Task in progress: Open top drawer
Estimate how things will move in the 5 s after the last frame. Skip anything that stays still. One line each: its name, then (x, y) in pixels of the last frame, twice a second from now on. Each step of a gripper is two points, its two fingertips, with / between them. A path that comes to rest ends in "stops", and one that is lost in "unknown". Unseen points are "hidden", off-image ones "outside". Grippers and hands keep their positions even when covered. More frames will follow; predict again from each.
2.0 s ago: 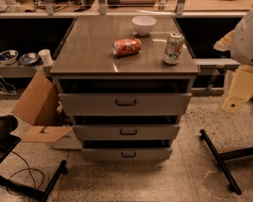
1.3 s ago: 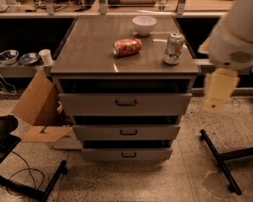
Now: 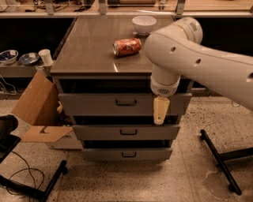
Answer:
gray top drawer: (125, 95) (125, 95) (125, 95) (125, 96) (125, 99) (125, 104) stops
robot gripper: (159, 123)/(156, 81) (156, 126)/(154, 88) (157, 127)/(155, 92) (157, 118)/(156, 96) (160, 108)/(159, 102) (162, 112)/(162, 108) (163, 112)/(163, 108) (163, 112)/(163, 108) (162, 117)/(162, 101) (161, 123)/(160, 93) (163, 131)/(161, 105)

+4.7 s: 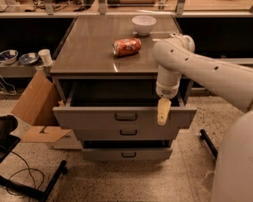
gray top drawer: (125, 104) (125, 106) (125, 110) (125, 115) (125, 117) (126, 118) (125, 119) (125, 121) (125, 123) (125, 126) (125, 128)
robot gripper: (161, 125)/(160, 93) (163, 135)/(162, 111) (165, 136)/(164, 123) (167, 135)/(167, 130) (170, 139)/(170, 135) (173, 142)/(172, 137) (174, 144)/(173, 139) (175, 148)/(175, 143) (178, 153)/(177, 148) (180, 158)/(179, 153) (182, 162)/(182, 157)

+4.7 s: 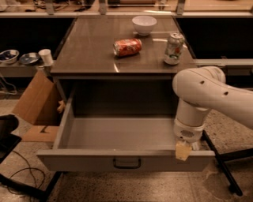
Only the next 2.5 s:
gray top drawer: (125, 127) (125, 129) (125, 131) stops
robot gripper: (181, 160)/(180, 155) (183, 163)/(182, 158) (185, 167)/(184, 162) (187, 170)/(185, 160) (187, 173)/(184, 147) (187, 175)/(183, 138)

